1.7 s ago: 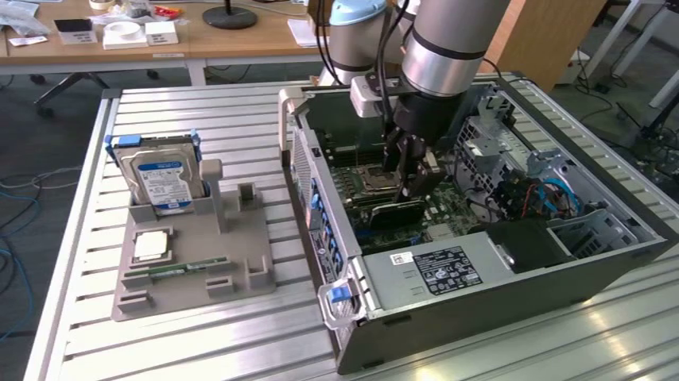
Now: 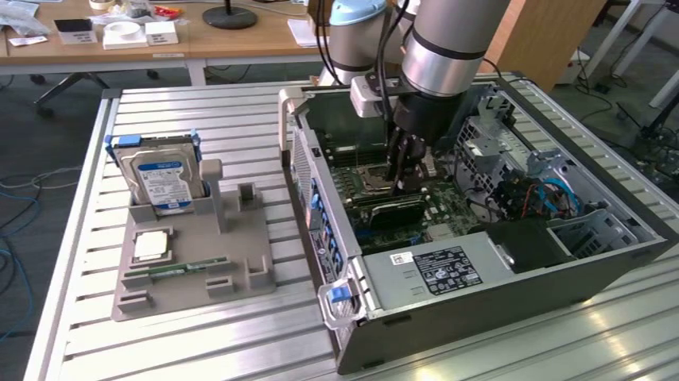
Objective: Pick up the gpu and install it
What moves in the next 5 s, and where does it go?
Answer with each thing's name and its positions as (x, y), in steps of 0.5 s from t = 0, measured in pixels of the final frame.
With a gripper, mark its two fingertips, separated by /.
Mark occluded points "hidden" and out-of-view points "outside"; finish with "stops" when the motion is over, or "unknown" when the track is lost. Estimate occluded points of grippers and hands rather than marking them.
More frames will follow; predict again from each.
gripper: (391, 179)/(397, 194) (393, 185)/(395, 188) (394, 186)/(394, 187) (394, 186)/(394, 187) (393, 186)/(393, 186) (393, 186)/(393, 186) (393, 188)/(393, 188) (392, 190)/(392, 191) stops

